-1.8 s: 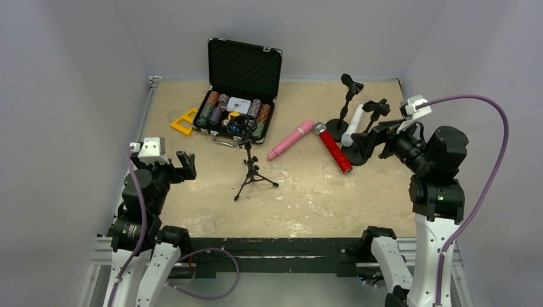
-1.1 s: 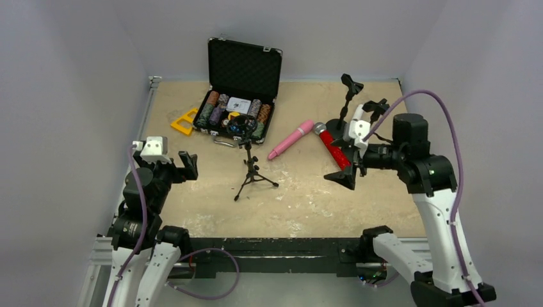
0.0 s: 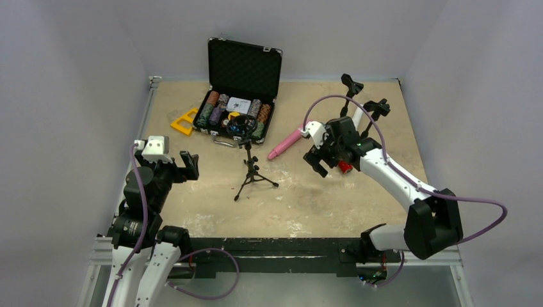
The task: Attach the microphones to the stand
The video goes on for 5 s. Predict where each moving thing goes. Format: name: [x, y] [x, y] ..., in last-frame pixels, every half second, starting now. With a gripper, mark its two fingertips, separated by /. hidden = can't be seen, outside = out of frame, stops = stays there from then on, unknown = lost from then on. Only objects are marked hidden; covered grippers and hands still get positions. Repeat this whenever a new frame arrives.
red glitter microphone: [333, 148] [333, 148] [330, 149] [329, 153] [332, 166] stops
pink microphone: [291, 140] [291, 140] [290, 139] [289, 139] [293, 142] [296, 146] [298, 149] stops
robot's right gripper: [315, 169]/[329, 149] [325, 163]/[340, 148] [330, 160]/[341, 149] [330, 160]/[336, 154] [336, 176]/[341, 170] [336, 178]/[342, 171] [332, 180]/[340, 171] [328, 173]/[336, 164] [327, 173]/[335, 164] stops

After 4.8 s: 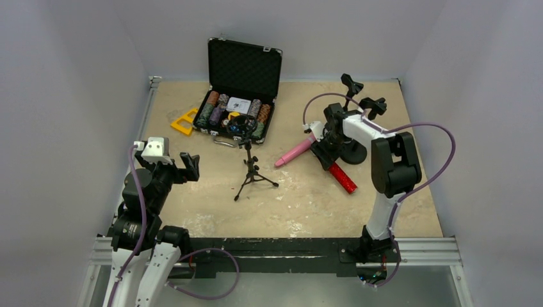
red glitter microphone: [333, 168] [330, 167] [326, 165] [323, 168] [323, 168] [322, 158] [320, 151] [320, 153] [321, 154] [324, 139] [327, 134]
pink microphone: [299, 149] [299, 150] [300, 151] [302, 153] [305, 157] [309, 164] [314, 172] [321, 182] [326, 197] [329, 217] [330, 229]
robot's left gripper: [169, 154]/[198, 155] [169, 154]/[197, 155] [174, 160]/[200, 162] [190, 179]/[210, 187] [206, 189]/[220, 201] [211, 186]/[223, 200] [217, 179]/[226, 193] [238, 178]/[247, 194] [251, 170]/[263, 187] [283, 163]/[299, 179] [308, 156]/[328, 169]
robot's right gripper: [325, 169]/[333, 160] [326, 168]/[331, 162] [321, 163]/[326, 156] [314, 170]/[318, 163] [315, 170]/[318, 161] [315, 160]/[317, 150] [313, 152]/[315, 142] [312, 153]/[314, 144] [312, 161]/[314, 152] [316, 139]/[318, 130] [321, 131]/[323, 123]

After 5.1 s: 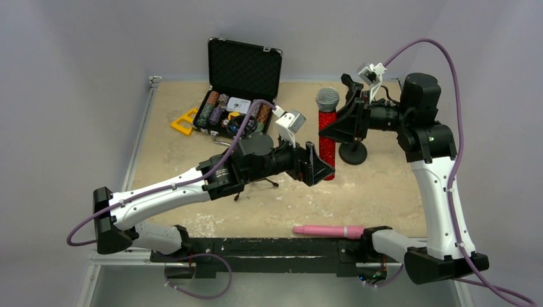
red glitter microphone: [327, 133] [327, 135] [312, 146] [302, 162] [304, 160] [312, 153] [317, 147] [319, 143] [318, 147] [320, 150] [321, 151]
robot's left gripper: [315, 156]/[334, 168] [324, 155]/[332, 160] [307, 164]/[315, 171] [294, 178]/[300, 187] [298, 176]/[303, 185] [306, 172]/[312, 180] [312, 162]/[319, 170] [317, 161]/[324, 168] [286, 144]/[299, 163] [314, 136]/[330, 148] [326, 134]/[334, 141]
robot's right gripper: [320, 130]/[322, 123] [320, 131]/[321, 125] [323, 148]/[322, 134] [320, 163]/[317, 147] [319, 164]/[315, 148] [316, 169]/[310, 152] [311, 164]/[307, 153] [309, 157]/[306, 150] [310, 162]/[306, 155] [312, 166]/[308, 158] [313, 168]/[309, 160]

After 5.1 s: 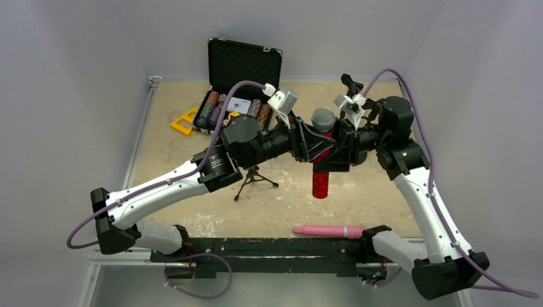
red glitter microphone: [322, 152] [259, 143] [225, 89] [231, 78] [232, 79] [232, 81] [232, 83] stops
robot's left gripper: [327, 134]/[334, 140] [260, 125]/[268, 131] [218, 71]/[230, 73] [226, 62]/[237, 63] [230, 61]/[240, 62] [229, 65]/[240, 65] [229, 67]/[239, 69] stops
robot's right gripper: [313, 168]/[309, 160] [318, 177]/[310, 155] [314, 187]/[309, 163] [313, 192]/[309, 167] [312, 190]/[308, 166] [312, 189]/[307, 167] [312, 190]/[307, 168] [305, 190]/[300, 171] [274, 155]/[274, 141] [253, 141]/[255, 133] [243, 142]/[243, 136]

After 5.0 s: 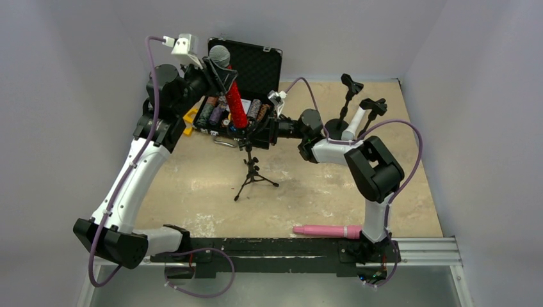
red glitter microphone: [230, 87] [229, 89] [229, 91] [229, 95] [236, 112] [241, 127] [240, 130] stops
robot's left gripper: [227, 71]/[236, 72] [231, 74]/[240, 75] [231, 79]/[239, 80] [231, 80]/[240, 82] [240, 89]/[250, 93] [243, 114]/[251, 116] [240, 114]/[249, 116] [222, 122]/[244, 124] [207, 125]/[232, 128] [207, 159]/[228, 164] [231, 179]/[248, 189]
robot's right gripper: [242, 142]/[242, 135] [242, 143]/[241, 136] [242, 145]/[241, 138] [242, 144]/[240, 137] [242, 145]/[240, 138] [245, 140]/[244, 132] [249, 137]/[248, 126] [260, 136]/[260, 121] [275, 145]/[276, 127] [307, 173]/[310, 143] [315, 190]/[318, 162]

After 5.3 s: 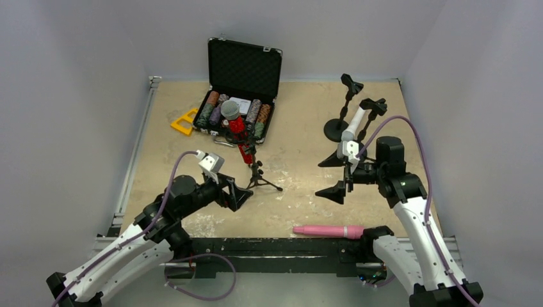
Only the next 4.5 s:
red glitter microphone: [238, 132] [238, 132] [229, 131] [216, 129] [194, 128] [171, 133] stops
black tripod microphone stand: [254, 163] [254, 163] [246, 161] [233, 159] [214, 156] [195, 155] stops
robot's left gripper: [235, 179]/[252, 191] [244, 170]/[260, 186] [248, 158]/[260, 169] [258, 153]/[259, 154] [213, 139]/[214, 139] [190, 137]/[198, 137] [182, 142]/[201, 140] [175, 152]/[200, 148] [178, 160]/[203, 158] [180, 166]/[206, 166]

